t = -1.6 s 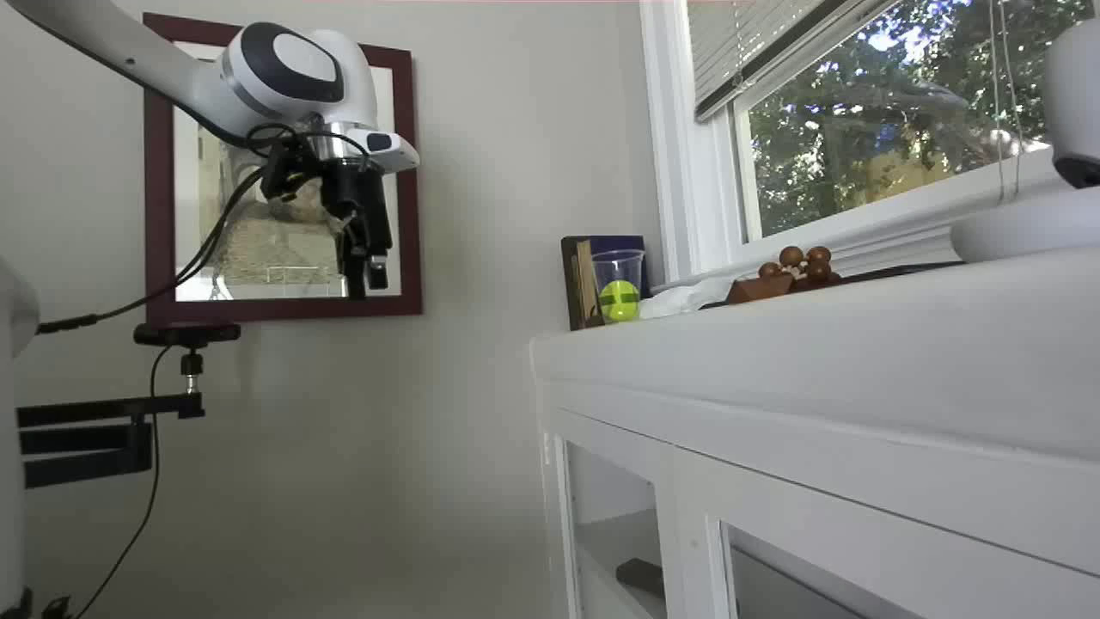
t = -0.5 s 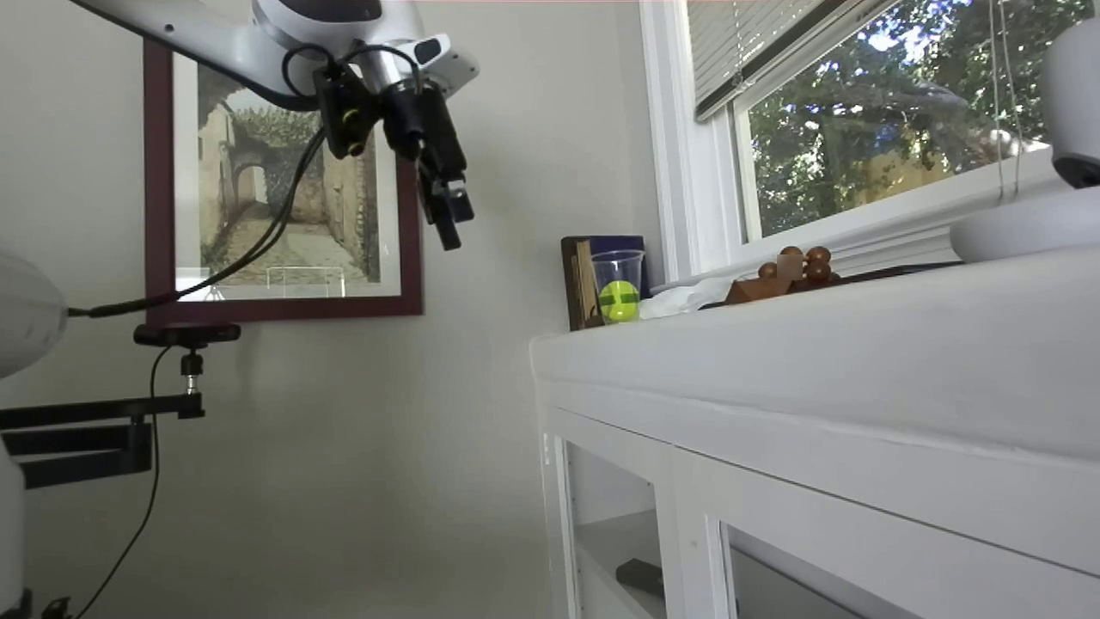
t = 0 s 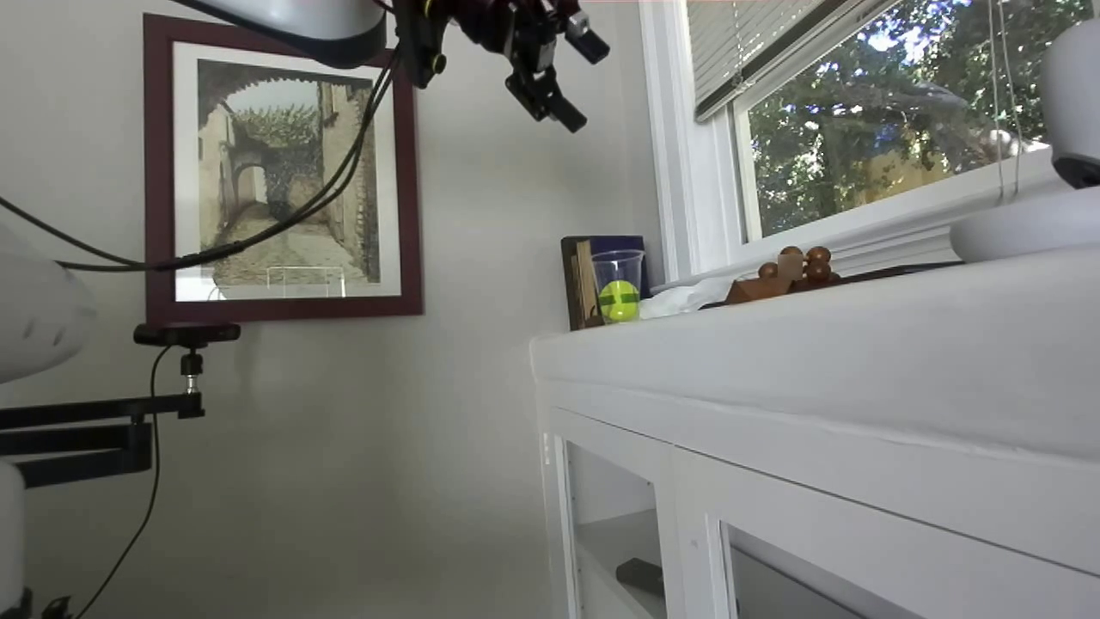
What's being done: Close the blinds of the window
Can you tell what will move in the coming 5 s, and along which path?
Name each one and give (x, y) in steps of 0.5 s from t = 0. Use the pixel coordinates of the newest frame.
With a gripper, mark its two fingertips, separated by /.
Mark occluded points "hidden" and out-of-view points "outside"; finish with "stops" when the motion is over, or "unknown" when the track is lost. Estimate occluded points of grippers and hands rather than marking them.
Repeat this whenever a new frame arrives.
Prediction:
white pull cord with tassels: (1006, 103) (1006, 103) (1006, 103) (1006, 103) (1006, 103) (1006, 103) (1006, 103) (1006, 103) (1004, 103) (996, 104) (980, 107)
gripper: (601, 61)/(581, 126) (645, 32)/(620, 104) outside/(698, 43) outside outside outside/(909, 1) outside/(909, 4) outside/(928, 8) outside/(949, 20) outside/(993, 0) outside

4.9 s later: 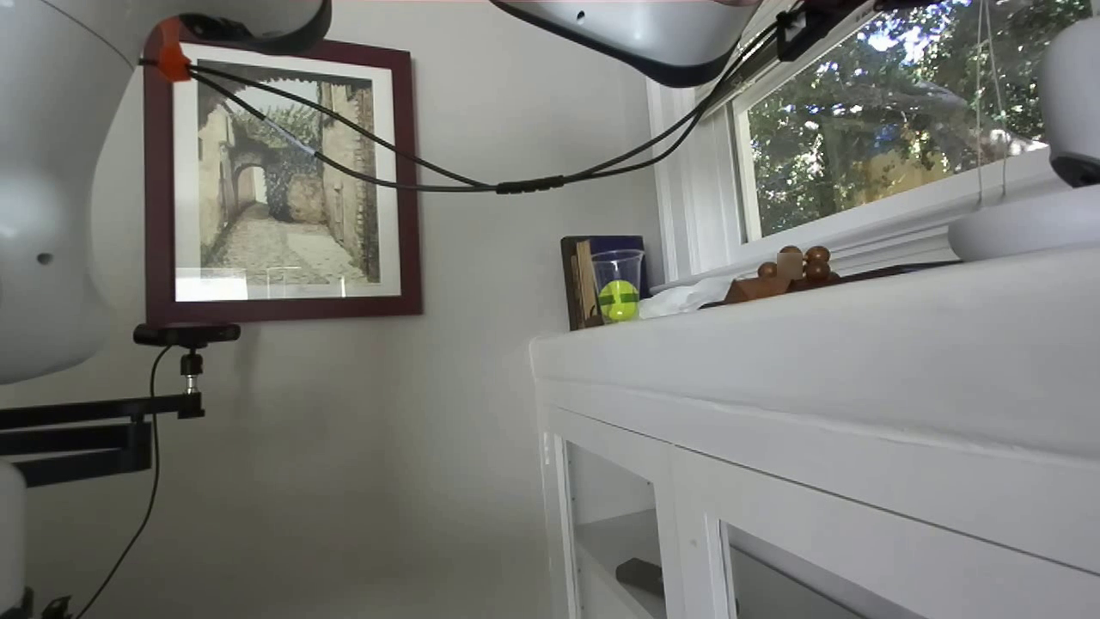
white window blinds: (767, 40) (767, 40) (767, 40) (767, 40) (767, 42) (769, 48) (770, 50) (769, 49) (768, 48) (787, 55) (813, 65)
white pull cord with tassels: (990, 105) (913, 119) (835, 132) (796, 136) (795, 124) (822, 93) (819, 81) (795, 85) (771, 88) (777, 80) (795, 67)
gripper: outside outside/(984, 0) (859, 64)/(857, 65) (802, 83)/(800, 83) (805, 82)/(803, 83) outside outside (788, 36)/(786, 36) (780, 46)/(778, 46) (795, 3)/(793, 4) outside

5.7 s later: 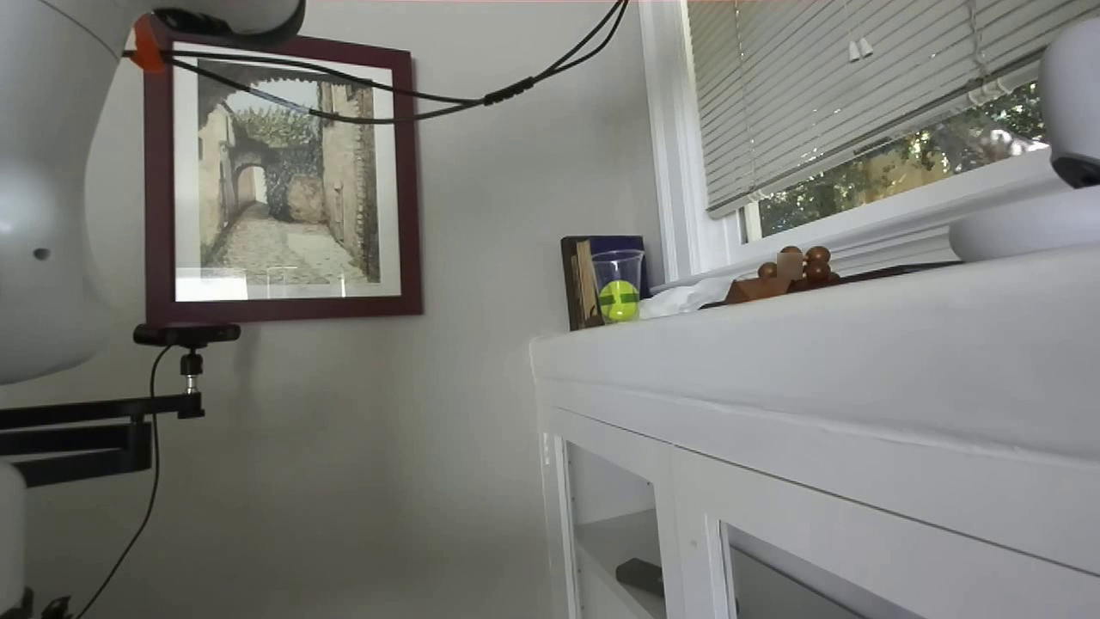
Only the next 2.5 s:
white pull cord with tassels: (858, 34) (895, 5) hidden (907, 15) hidden (980, 3)

